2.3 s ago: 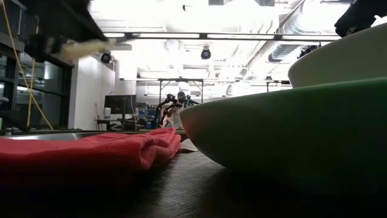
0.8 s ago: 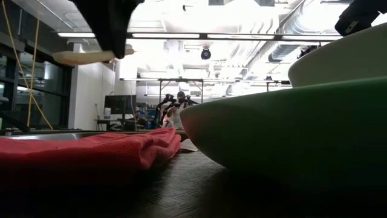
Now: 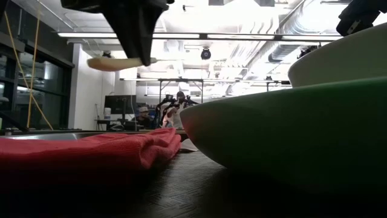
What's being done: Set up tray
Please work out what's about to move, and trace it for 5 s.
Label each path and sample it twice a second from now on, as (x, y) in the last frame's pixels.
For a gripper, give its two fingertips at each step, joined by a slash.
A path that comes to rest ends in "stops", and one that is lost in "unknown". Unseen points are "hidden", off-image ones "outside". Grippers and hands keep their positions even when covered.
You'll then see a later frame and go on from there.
knife with cream handle: (120, 63) (98, 65) (63, 73) (59, 116) (62, 130) (65, 144) (67, 149) stops
robot's left gripper: (142, 64)/(146, 64) (124, 74)/(128, 74) (84, 60)/(89, 59) (87, 121)/(92, 122) (95, 137)/(101, 138) (99, 139)/(126, 142) (124, 79)/(141, 79) (142, 26)/(149, 24) (129, 35)/(133, 35) (104, 59)/(105, 58) (86, 46)/(86, 45)
robot's right gripper: (342, 13)/(342, 13) (346, 10)/(346, 10) (347, 9)/(347, 9) (346, 9)/(346, 9) (346, 9)/(346, 9) (346, 9)/(346, 9) (340, 1)/(340, 1) outside (312, 19)/(312, 20) (320, 37)/(323, 40) (367, 73)/(385, 76)

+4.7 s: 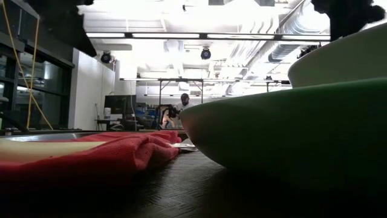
robot's left gripper: (95, 56)/(96, 56) (81, 39)/(80, 37) (74, 43)/(74, 42) (73, 45)/(72, 44) (71, 45)/(70, 44) stops
robot's right gripper: (334, 46)/(343, 49) (366, 88)/(386, 92) outside outside outside outside outside outside outside outside outside

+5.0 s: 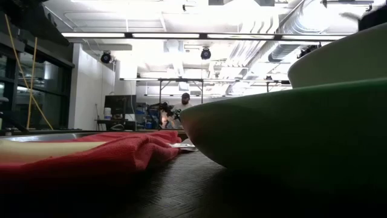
knife with cream handle: (67, 149) (67, 149) (67, 149) (67, 149) (67, 149) (67, 149) (67, 150) (67, 151) (70, 153) (78, 154) (75, 154)
fork with blue handle: (362, 19) (314, 5) hidden (116, 6) (69, 30) (69, 69) (58, 106) (56, 132) (60, 154) (69, 157) (67, 160)
red cloth napkin: (88, 160) (88, 160) (88, 160) (88, 160) (88, 160) (88, 160) (88, 160) (88, 164) (89, 168) (92, 168) (91, 165)
robot's right gripper: outside outside outside outside (61, 30)/(61, 31) (85, 75)/(85, 75) (68, 106)/(68, 106) (78, 136)/(78, 136) (85, 137)/(85, 137) (94, 142)/(94, 142) (85, 136)/(105, 145)

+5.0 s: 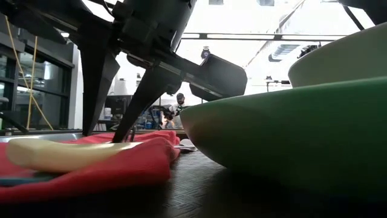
robot's left gripper: (67, 44)/(64, 42) (66, 44)/(64, 42) (66, 44)/(64, 42) (65, 44)/(62, 42) (63, 43)/(60, 42) (63, 44)/(60, 42) (63, 44)/(60, 42) (61, 46)/(58, 44) (61, 45)/(58, 44) (61, 45)/(58, 44) (58, 48)/(55, 46)
robot's right gripper: (85, 136)/(105, 145) (107, 84)/(126, 93) (217, 22)/(226, 25) (269, 54)/(276, 54) (293, 106)/(299, 106) (296, 130)/(303, 130) (292, 135)/(307, 136) (297, 145)/(310, 145) (298, 147)/(307, 147) (293, 147)/(299, 147) (295, 147)/(295, 147)

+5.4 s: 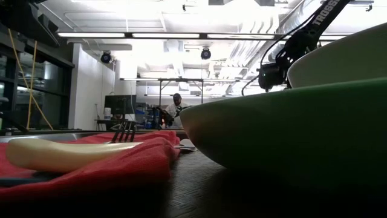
spoon with blue handle: hidden hidden hidden (207, 8) (114, 14) (83, 50) (58, 83) (55, 102) (54, 120) (56, 123) (58, 126)
robot's right gripper: (295, 142)/(295, 142) (328, 95)/(328, 95) (321, 32)/(321, 32) outside (85, 5)/(85, 5) (69, 61)/(69, 61) (66, 92)/(66, 92) (67, 117)/(67, 117) (65, 121)/(65, 121) (64, 124)/(64, 124) (72, 128)/(72, 128)

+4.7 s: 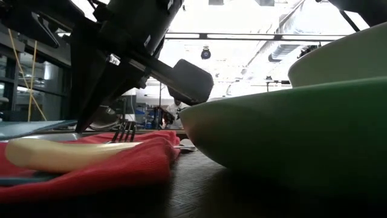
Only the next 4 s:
spoon with blue handle: (57, 125) (59, 127) (57, 127) (51, 147) stops
robot's right gripper: (69, 126)/(69, 126) (72, 128)/(72, 128) (70, 127)/(73, 129) (65, 124)/(79, 131) (98, 117)/(109, 122) (121, 125)/(137, 130) (119, 124)/(140, 130) (114, 138)/(142, 146) (112, 156)/(141, 163)

